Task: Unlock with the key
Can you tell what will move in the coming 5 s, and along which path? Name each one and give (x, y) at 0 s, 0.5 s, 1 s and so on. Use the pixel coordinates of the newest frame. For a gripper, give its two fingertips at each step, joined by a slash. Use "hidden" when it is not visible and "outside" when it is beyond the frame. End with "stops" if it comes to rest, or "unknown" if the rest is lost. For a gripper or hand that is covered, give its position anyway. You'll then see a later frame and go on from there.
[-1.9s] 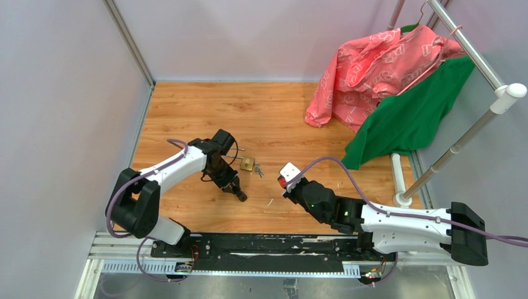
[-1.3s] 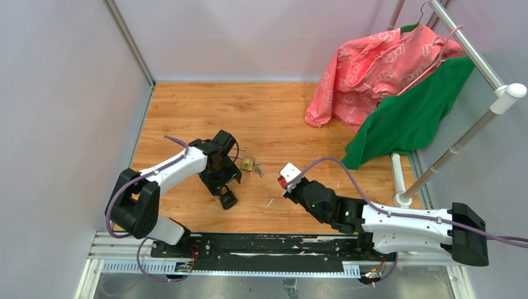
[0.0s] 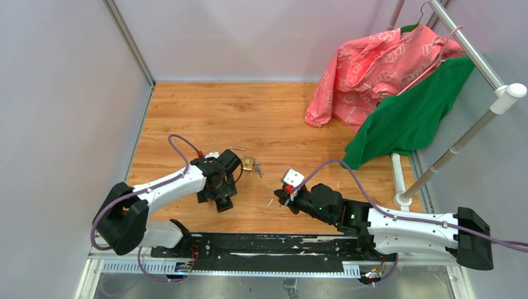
black padlock: (224, 201) (224, 201) hidden hidden hidden (229, 152) (232, 159) (234, 166) (232, 170) stops
bunch of black-headed keys: (280, 196) (280, 196) (285, 192) (289, 187) (287, 185) (277, 187) hidden hidden (248, 184) (246, 182) (245, 182)
robot's left gripper: (208, 200)/(229, 194) (216, 201)/(233, 197) (217, 190)/(231, 188) (207, 161)/(220, 162) (213, 147)/(226, 147) (219, 147)/(232, 146) (221, 154)/(235, 151) (227, 166)/(241, 162) (225, 173)/(238, 168) stops
robot's right gripper: (275, 191)/(275, 190) (276, 191)/(276, 191) (281, 190)/(282, 189) (287, 183)/(287, 182) (284, 181)/(284, 181) (273, 183)/(273, 183) (262, 177)/(263, 177) (253, 182)/(253, 182) (243, 182)/(243, 182) stops

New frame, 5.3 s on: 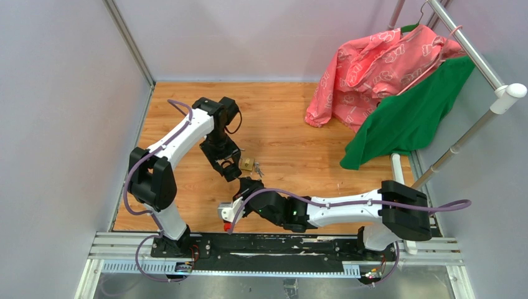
black padlock: (230, 170) (227, 169) (226, 169) (228, 169) (229, 169) (230, 166) (227, 169) (219, 183) (215, 189) (221, 181) (225, 176)
bunch of black-headed keys: (243, 182) (240, 183) (236, 185) (237, 184) (241, 182) hidden (270, 171) (279, 176) (278, 186) (279, 190) (279, 190)
robot's left gripper: (224, 175)/(236, 168) (221, 174)/(233, 167) (221, 174)/(233, 166) (222, 174)/(233, 165) (222, 173)/(234, 164) (225, 171)/(237, 161) (221, 167)/(233, 157) (212, 186)/(225, 179) (207, 193)/(220, 188) (212, 184)/(225, 179) (218, 179)/(232, 173)
robot's right gripper: (240, 180)/(240, 180) (235, 182)/(235, 181) (229, 185)/(229, 185) (233, 181)/(233, 181) (235, 178)/(235, 178) (242, 174)/(242, 174) (263, 162)/(263, 162) (273, 166)/(273, 166) (275, 180)/(276, 179) (264, 181)/(276, 167) (243, 185)/(247, 172)

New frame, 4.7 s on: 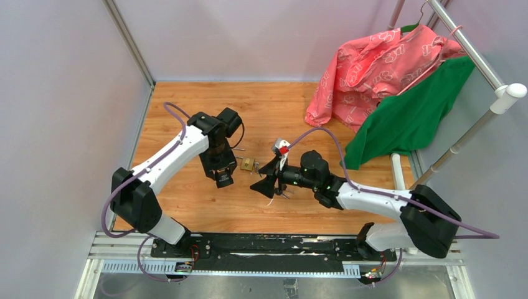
black padlock: (224, 178) (226, 176) (226, 175) (226, 173) (226, 173) (227, 172) (227, 172) (235, 162) (251, 154) (256, 154) (257, 155)
robot's left gripper: (216, 178)/(229, 173) (219, 177)/(233, 172) (217, 177)/(232, 173) (219, 176)/(234, 171) (218, 175)/(232, 170) (217, 175)/(231, 169) (215, 174)/(234, 165) (215, 170)/(238, 160) (226, 160)/(245, 158) (242, 153)/(254, 156) (252, 153)/(258, 156)
robot's right gripper: (251, 186)/(258, 171) (235, 183)/(238, 174) (229, 178)/(230, 171) (229, 182)/(230, 175) (226, 181)/(227, 178) (226, 180)/(227, 177) (228, 179)/(228, 176) (237, 171)/(238, 169) (256, 164)/(255, 162) (262, 166)/(260, 164) (262, 166)/(260, 164)

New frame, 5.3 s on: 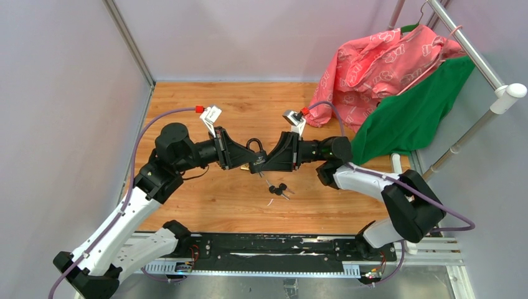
black padlock: (257, 154) (251, 163) (250, 161) (249, 160) (250, 158) (250, 157) (251, 163) (260, 161) (263, 156) (259, 145) (257, 145)
robot's left gripper: (256, 154)/(257, 155) (248, 161)/(252, 160) (247, 159)/(251, 158) (246, 157)/(250, 156) (247, 155)/(250, 153) (246, 154)/(250, 152) (237, 156)/(253, 150) (232, 151)/(249, 149) (245, 149)/(255, 148) (254, 140)/(259, 138) (257, 138)/(261, 137)
robot's right gripper: (261, 167)/(259, 165) (261, 158)/(266, 147) (255, 176)/(266, 162) (248, 169)/(263, 162) (244, 167)/(258, 162) (244, 167)/(253, 164) (246, 172)/(255, 167) (258, 173)/(265, 169) (262, 169)/(265, 167) (258, 157)/(258, 156) (256, 158)/(255, 157)

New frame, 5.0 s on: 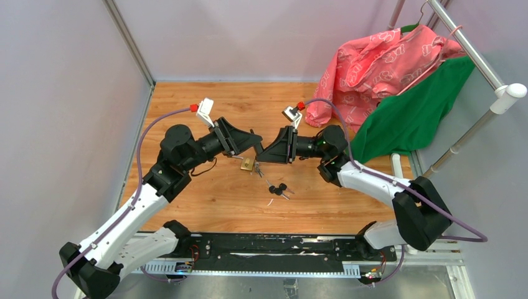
black padlock: (257, 145) (256, 146) (256, 153) (256, 160) (255, 164) (251, 171) (238, 186) stops
robot's left gripper: (257, 138)/(261, 137) (260, 138)/(260, 138) (249, 147)/(260, 144) (239, 161)/(252, 158) (245, 166)/(254, 160) (252, 169)/(255, 166) (235, 187)/(239, 184) (236, 187)/(240, 184) (234, 189)/(242, 182) (232, 188)/(242, 179) (227, 183)/(242, 171)
robot's right gripper: (257, 158)/(255, 157) (254, 160)/(253, 158) (256, 167)/(258, 165) (256, 172)/(259, 171) (252, 174)/(257, 171) (253, 178)/(259, 174) (264, 170)/(277, 163) (268, 173)/(281, 166) (269, 174)/(283, 167) (271, 174)/(285, 166) (270, 181)/(283, 170)

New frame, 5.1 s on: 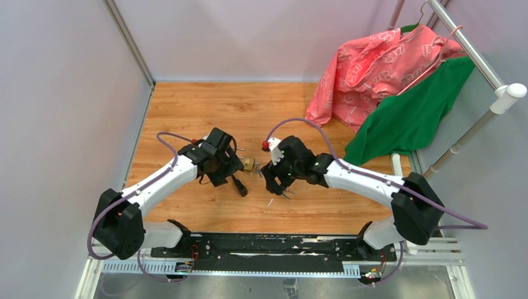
bunch of black-headed keys: (279, 190) (279, 190) (279, 190) (277, 190) (272, 188) (265, 194) (260, 199) (257, 197) (249, 190) (251, 182) (252, 176)
robot's left gripper: (227, 180)/(242, 169) (219, 172)/(234, 162) (215, 170)/(230, 161) (213, 168)/(228, 161) (218, 164)/(232, 161) (234, 163)/(243, 163) (242, 164)/(246, 170) (243, 167)/(244, 175) (244, 168)/(244, 173) (246, 167)/(246, 167) (247, 159)/(247, 159)
robot's right gripper: (268, 187)/(280, 175) (266, 193)/(275, 181) (270, 194)/(274, 186) (269, 191)/(271, 187) (266, 187)/(269, 183) (259, 194)/(260, 189) (255, 196)/(254, 190) (252, 191)/(250, 185) (248, 187)/(245, 181) (247, 184)/(243, 177) (251, 187)/(250, 168)

